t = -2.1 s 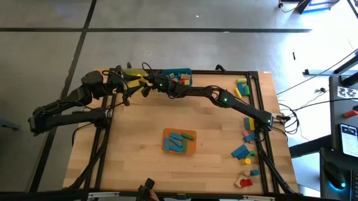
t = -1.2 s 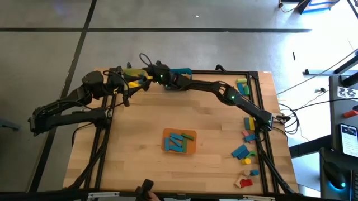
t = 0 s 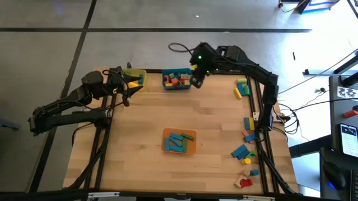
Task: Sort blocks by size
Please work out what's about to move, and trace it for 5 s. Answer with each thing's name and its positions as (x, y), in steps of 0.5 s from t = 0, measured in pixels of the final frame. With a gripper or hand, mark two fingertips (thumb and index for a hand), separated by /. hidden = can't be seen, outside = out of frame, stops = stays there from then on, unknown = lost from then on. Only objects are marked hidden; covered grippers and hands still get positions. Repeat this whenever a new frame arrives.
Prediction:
light green cylinder: (242, 80) (242, 80) (242, 80) (242, 80) (242, 80) (242, 80) (241, 81) (236, 81) (227, 82) (226, 84) (226, 86)
robot's right gripper: (194, 75)/(198, 69) (212, 75)/(216, 69) (230, 79)/(235, 74) (238, 81)/(243, 77) (235, 79)/(241, 77) (235, 82)/(241, 80) (234, 83)/(240, 81) (227, 87)/(233, 84) (225, 81)/(231, 78) (226, 88)/(229, 84) (225, 90)/(228, 86)

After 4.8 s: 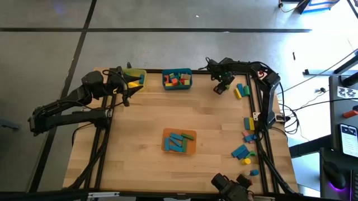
light green cylinder: (226, 85) (226, 86) hidden (180, 80) (169, 79) (159, 79) (154, 74) (147, 70) (139, 72) (140, 73) hidden
robot's right gripper: (225, 90)/(229, 85) (226, 90)/(228, 87) (216, 87)/(218, 83) (187, 86)/(189, 81) (169, 85)/(171, 80) (157, 84)/(160, 79) (152, 80)/(154, 76) (144, 74)/(146, 70) (137, 74)/(140, 71) (139, 75)/(142, 71) (140, 78)/(143, 75)

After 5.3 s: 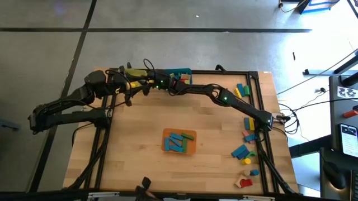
robot's right gripper: (138, 80)/(141, 77) (143, 75)/(145, 70) (168, 75)/(171, 69) (194, 84)/(196, 79) (204, 87)/(207, 82) (231, 85)/(236, 81) (240, 90)/(243, 86) (242, 92)/(249, 86) (245, 90)/(251, 86) (245, 89)/(248, 87) (245, 89)/(248, 88)

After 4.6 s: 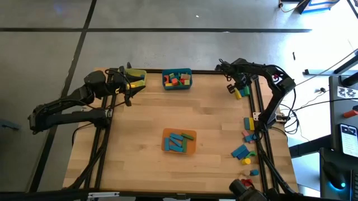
dark green cylinder: (247, 90) (247, 90) (247, 91) (247, 91) (246, 95) (245, 102) stops
robot's right gripper: (245, 88)/(248, 87) (245, 89)/(248, 88) (245, 90)/(248, 89) (245, 91)/(248, 89) (245, 96)/(248, 94) (242, 103)/(245, 101) (244, 102)/(247, 100) (245, 107)/(250, 103) (242, 104)/(248, 100) (242, 107)/(249, 104) (243, 107)/(250, 104)

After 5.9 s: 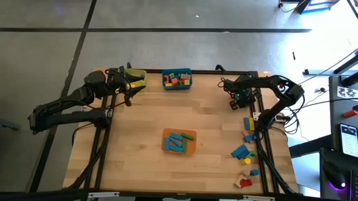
dark green cylinder: (245, 103) hidden hidden hidden (180, 84) (167, 82) (154, 81) (143, 77) (139, 73) stops
robot's right gripper: (246, 107)/(251, 105) (244, 106)/(249, 103) (224, 98)/(228, 95) (198, 94)/(201, 90) (180, 90)/(183, 86) (169, 88)/(171, 84) (154, 86)/(156, 82) (142, 83)/(144, 79) (137, 79)/(140, 75) (139, 72)/(142, 69) (140, 78)/(142, 75)

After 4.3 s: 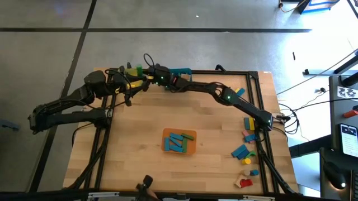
dark green cylinder: (139, 70) (140, 71) hidden hidden hidden (139, 79) stops
human hand: (148, 190)/(143, 194) (149, 189)/(143, 193) (150, 189)/(144, 193) (151, 189)/(145, 193) (152, 190)/(147, 194) (155, 193)/(150, 197) outside outside outside outside outside
robot's right gripper: (138, 74)/(141, 70) (139, 76)/(142, 72) (140, 78)/(143, 75) (141, 78)/(144, 75) (140, 78)/(144, 74) (139, 73)/(143, 68) (159, 66)/(163, 59) (184, 81)/(189, 74) (192, 107)/(196, 98) (194, 128)/(197, 118) (209, 139)/(211, 130)

